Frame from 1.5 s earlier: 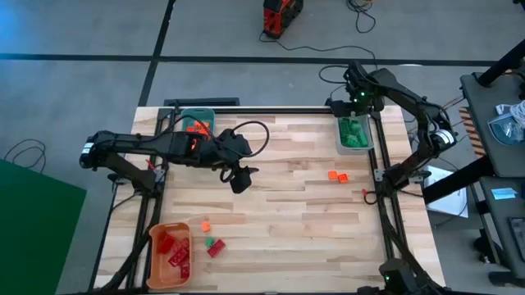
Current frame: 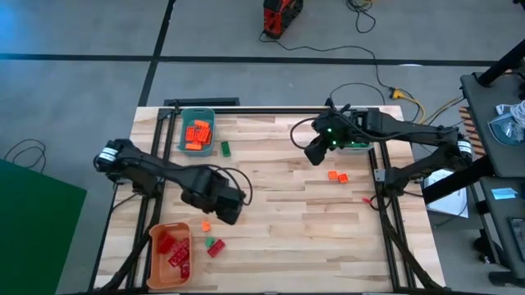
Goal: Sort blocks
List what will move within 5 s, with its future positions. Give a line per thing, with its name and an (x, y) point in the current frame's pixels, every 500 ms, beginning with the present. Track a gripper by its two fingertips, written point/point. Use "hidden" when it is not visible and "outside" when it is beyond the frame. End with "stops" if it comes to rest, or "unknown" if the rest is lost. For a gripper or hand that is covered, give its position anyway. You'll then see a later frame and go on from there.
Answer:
left gripper: (215, 212)/(225, 202) (209, 218)/(219, 209) (203, 225)/(214, 217) (201, 227)/(212, 220) (201, 227)/(211, 221) (201, 229)/(211, 222) (202, 229)/(210, 222) (202, 229)/(210, 223) (203, 229)/(210, 222) (210, 206)/(216, 199) (218, 182)/(222, 175)

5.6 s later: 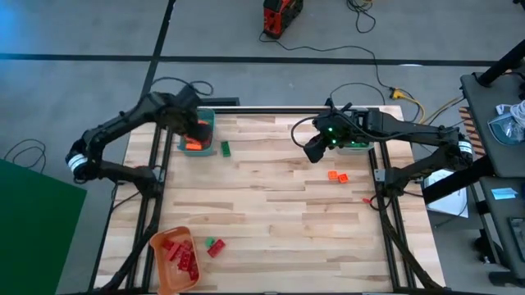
left gripper: (199, 134)/(195, 126) (200, 136)/(193, 127) (199, 171)/(199, 161) (198, 206)/(206, 195) (202, 245)/(213, 235) (197, 260)/(208, 251) (191, 266)/(203, 258) (199, 256)/(211, 246) (212, 242)/(222, 230) (212, 238)/(223, 228) (208, 236)/(219, 226)

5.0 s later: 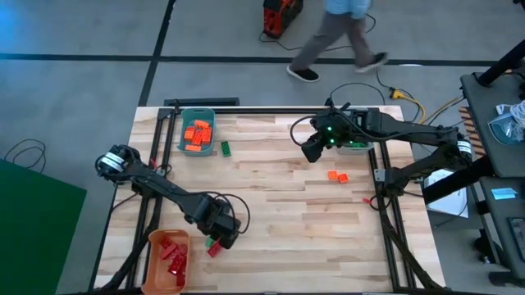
left gripper: (208, 236)/(219, 226) (206, 238)/(218, 229) (206, 239)/(218, 230) (206, 240)/(217, 232) (206, 241)/(217, 233) (206, 242)/(217, 234) (206, 242)/(217, 235) stops

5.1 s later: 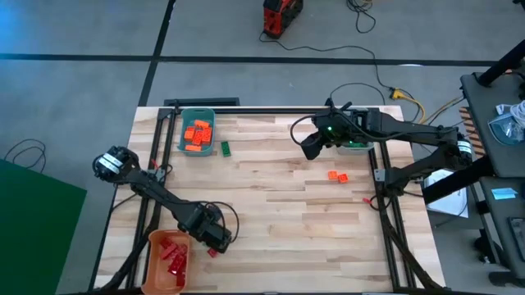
left gripper: (205, 244)/(214, 238) (205, 245)/(213, 238) (205, 245)/(212, 238) (205, 245)/(212, 238) (205, 245)/(212, 238) (205, 241)/(212, 234) (226, 215)/(231, 208) (248, 190)/(250, 181) (269, 164)/(269, 154) stops
right gripper: (323, 147)/(327, 135) (323, 147)/(327, 135) (323, 147)/(327, 135) (323, 147)/(327, 135) (323, 147)/(327, 135) (323, 147)/(327, 135) (307, 153)/(311, 141) (291, 158)/(294, 146) (276, 164)/(277, 152) (274, 169)/(275, 156) (277, 169)/(278, 156)

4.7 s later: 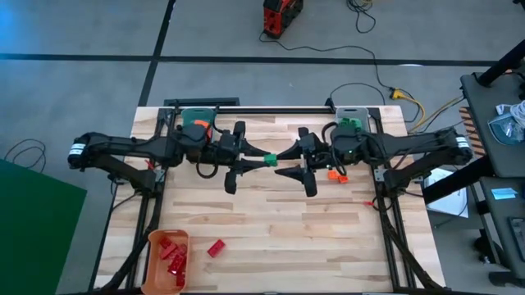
small green block: (271, 160) (277, 158) (283, 156) (290, 154) hidden (352, 126) (350, 129) (351, 131) hidden hidden (351, 131)
left gripper: (270, 164)/(271, 154) (270, 164)/(270, 153) (269, 164)/(269, 151) (269, 164)/(267, 150) (263, 161)/(259, 149) (263, 161)/(259, 149) (262, 162)/(258, 151) (260, 157)/(254, 146) (260, 158)/(255, 148) (262, 162)/(258, 152) (262, 161)/(258, 152)
right gripper: (274, 171)/(275, 157) (278, 167)/(280, 155) (283, 164)/(285, 152) (287, 160)/(290, 150) (339, 129)/(344, 121) (349, 127)/(355, 120) (345, 129)/(356, 121) (349, 128)/(357, 119) (347, 147)/(351, 135) (340, 166)/(341, 155) (335, 173)/(335, 161)

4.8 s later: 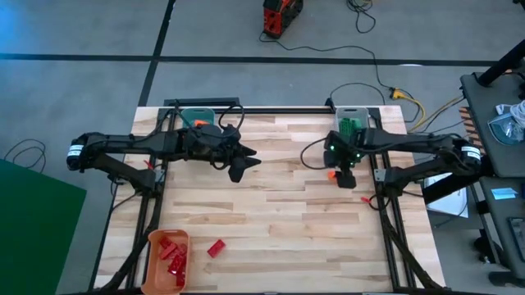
small orange block: (332, 175) (332, 175) (328, 172) (308, 160) (289, 147) (277, 142) (271, 141) stops
left gripper: (262, 161)/(258, 152) (262, 161)/(258, 152) (262, 160)/(258, 150) (265, 155)/(261, 143) (268, 150)/(264, 136) (270, 149)/(266, 133) (270, 153)/(266, 133) (273, 152)/(269, 132) (276, 150)/(273, 131) stops
right gripper: (336, 171)/(336, 159) (333, 175)/(333, 165) (327, 175)/(328, 167) (307, 164)/(309, 154) (287, 152)/(290, 142) (275, 147)/(279, 136) (270, 145)/(274, 135) stops

